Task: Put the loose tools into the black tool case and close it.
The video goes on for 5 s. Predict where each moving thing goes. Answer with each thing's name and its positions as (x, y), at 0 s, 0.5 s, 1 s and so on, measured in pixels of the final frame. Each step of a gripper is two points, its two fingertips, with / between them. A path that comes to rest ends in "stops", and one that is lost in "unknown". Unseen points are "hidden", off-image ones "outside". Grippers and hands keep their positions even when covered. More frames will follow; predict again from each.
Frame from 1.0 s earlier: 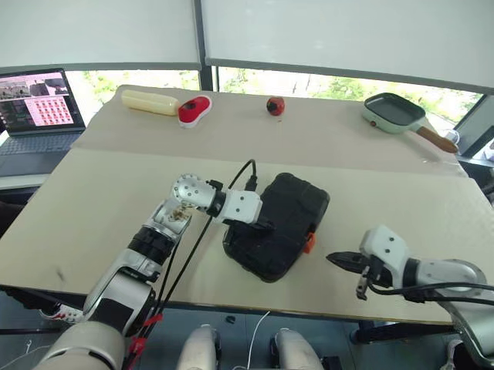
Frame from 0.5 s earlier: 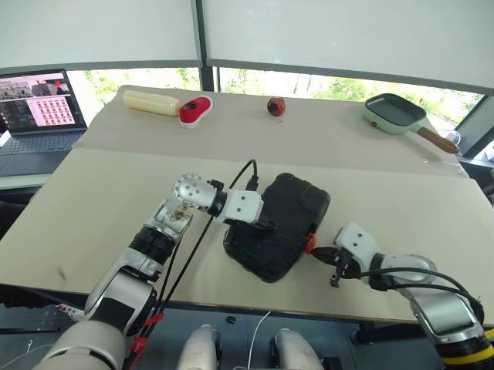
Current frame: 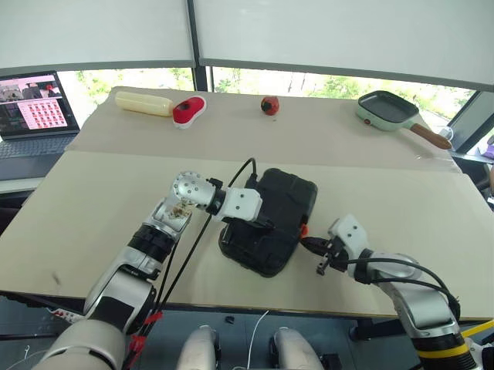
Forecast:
right gripper: (301, 240)/(300, 242) (306, 225)/(302, 234) (314, 225)/(306, 241) (309, 226)/(302, 241) (306, 226)/(300, 238) (314, 227)/(308, 240) (323, 228)/(316, 243) (310, 233)/(309, 235) (305, 233)/(304, 235) (302, 229)/(301, 231) (311, 232)/(310, 234)

